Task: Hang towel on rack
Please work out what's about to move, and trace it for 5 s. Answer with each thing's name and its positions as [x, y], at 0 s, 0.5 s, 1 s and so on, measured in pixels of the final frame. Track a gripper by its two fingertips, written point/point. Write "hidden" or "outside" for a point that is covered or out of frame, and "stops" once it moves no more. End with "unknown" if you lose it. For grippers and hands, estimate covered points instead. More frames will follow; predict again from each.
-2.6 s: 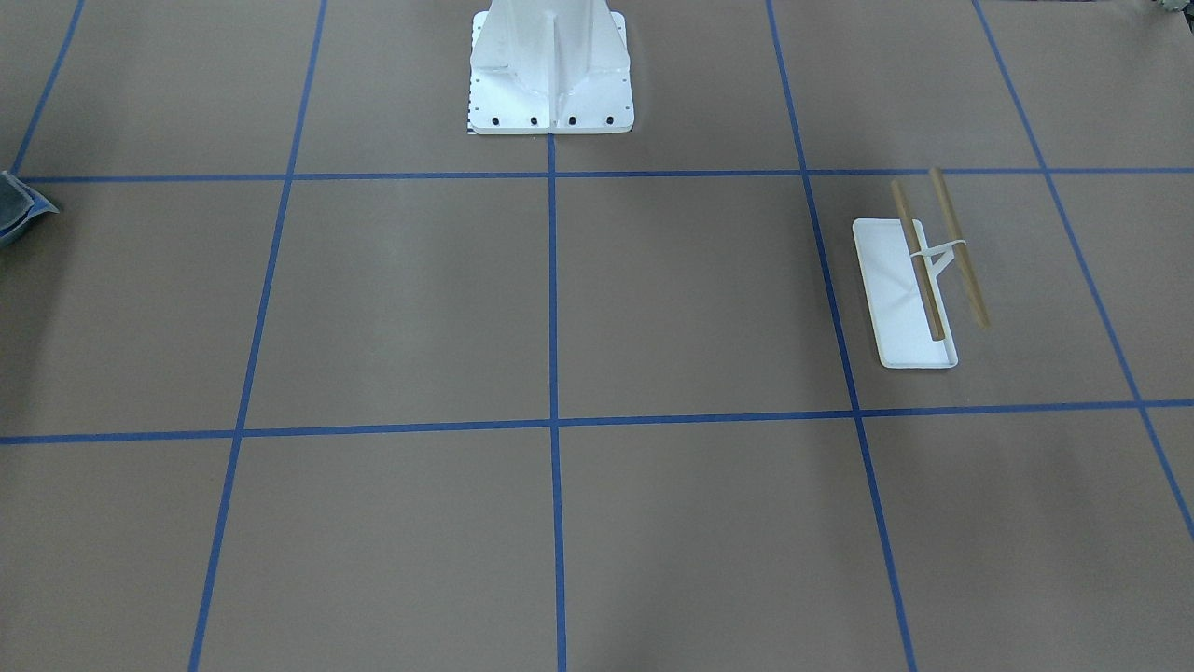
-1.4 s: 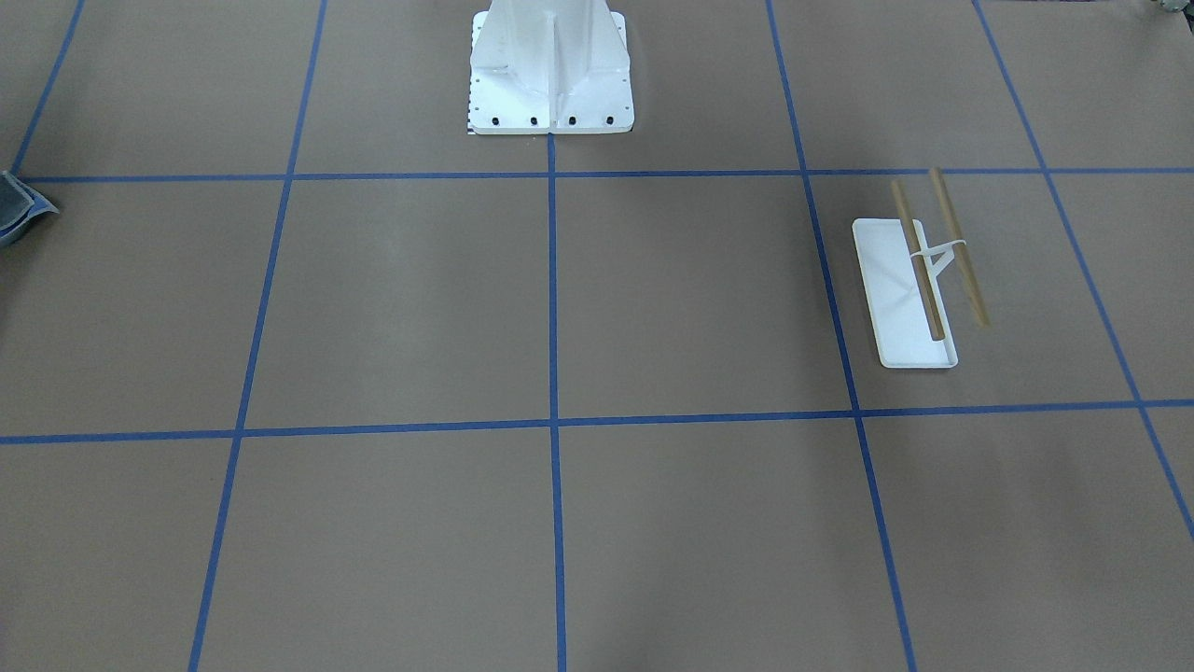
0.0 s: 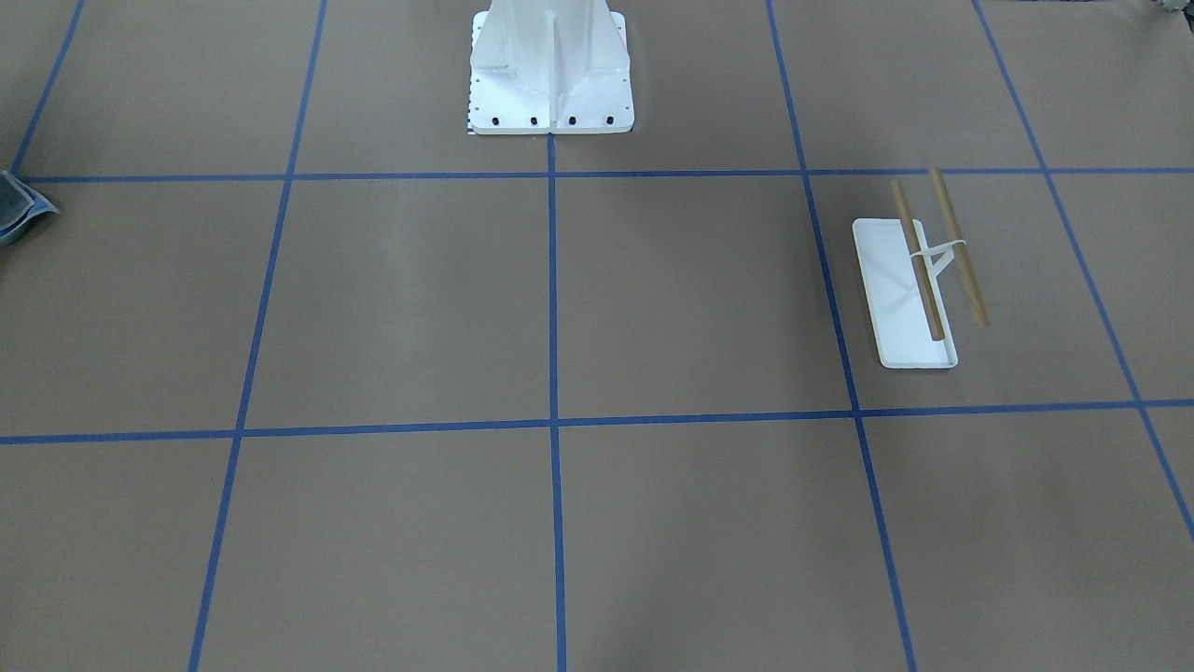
grey and blue towel: [11, 209] [13, 210] [14, 210] [14, 222] [12, 263] [35, 280] [104, 255] [228, 228] [369, 207] [412, 200] [435, 195]
robot's left gripper: outside outside outside outside outside/[1192, 337] [1136, 366]/[1075, 387] [942, 357]/[882, 382] [783, 316]/[720, 344] [662, 271]/[591, 290] [578, 225]/[503, 230] [514, 211]/[436, 219]
robot's right gripper: outside outside outside outside outside outside outside [169, 196]/[167, 197] [359, 167]/[356, 168] [411, 156]/[408, 157] [421, 151]/[418, 153]

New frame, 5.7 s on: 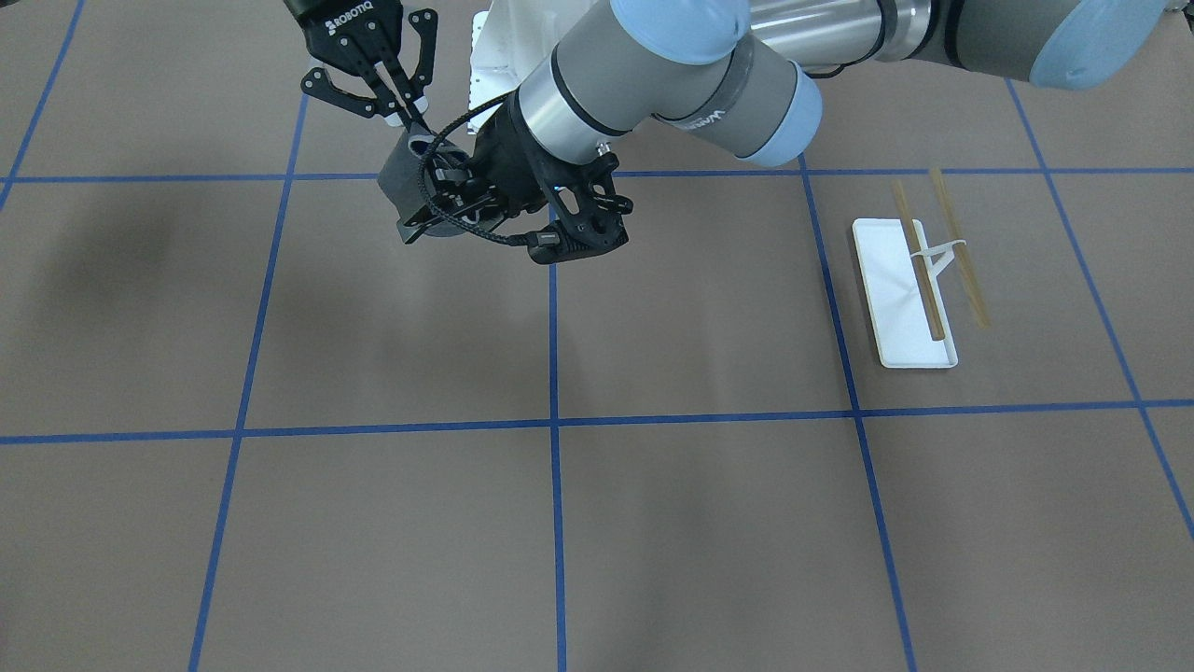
grey and blue towel: [429, 190] [428, 191] [428, 192] [427, 193] [426, 195] [426, 197] [456, 220] [513, 262] [615, 271] [723, 276] [825, 280]
robot's left gripper: [466, 230]/[392, 239] [464, 223]/[390, 231] [459, 216]/[389, 223] [445, 219]/[398, 224] [444, 215]/[413, 218] [430, 210]/[428, 210] [431, 207]/[429, 208] [494, 227]/[492, 227] [613, 263]/[611, 263] [732, 264]/[731, 265] [862, 248]/[861, 249]
robot's right gripper: [418, 143]/[415, 144] [415, 147]/[412, 149] [411, 154]/[409, 155] [412, 152]/[409, 154] [406, 155]/[403, 157] [403, 157]/[401, 159] [404, 158]/[387, 167] [349, 139]/[261, 171] [121, 188]/outside outside outside

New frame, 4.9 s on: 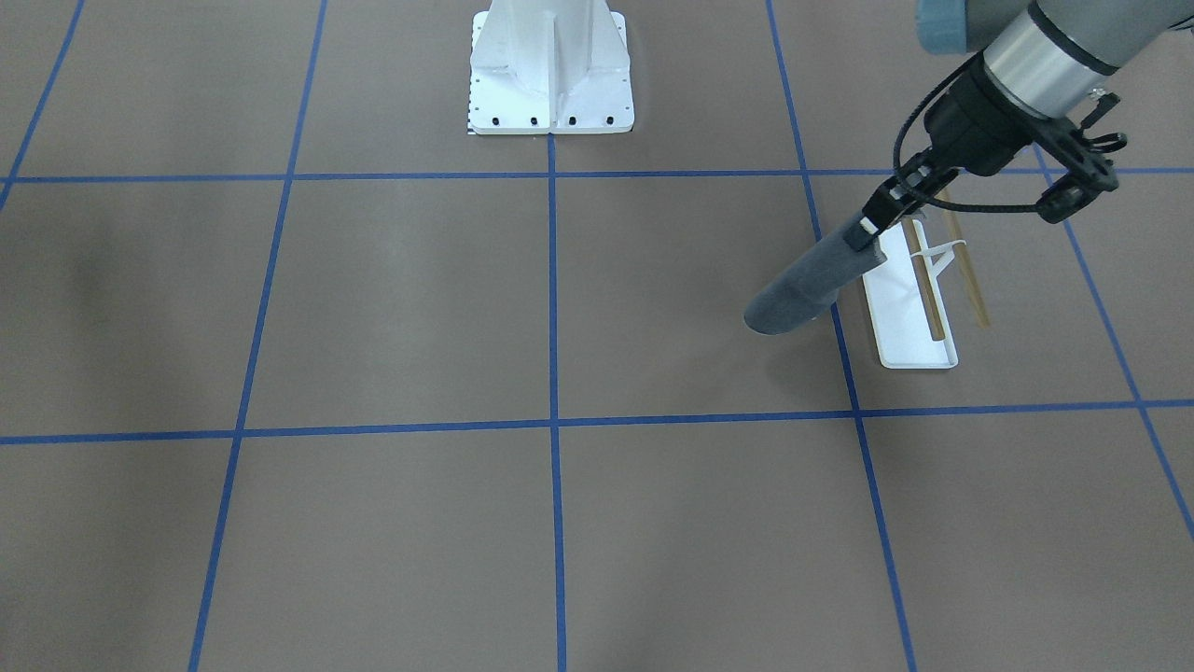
grey and blue towel: [813, 280] [882, 279] [922, 271] [945, 261] [961, 253] [942, 258] [927, 261] stops
robot's left gripper: [842, 249]/[842, 250] [935, 252]/[934, 253] [999, 244]/[999, 244] [1037, 233]/[1036, 233] [1050, 256]/[1040, 260] [1070, 279]/[1022, 296] [1149, 296]/[1086, 309] outside/[1157, 302] outside/[1191, 297] outside outside

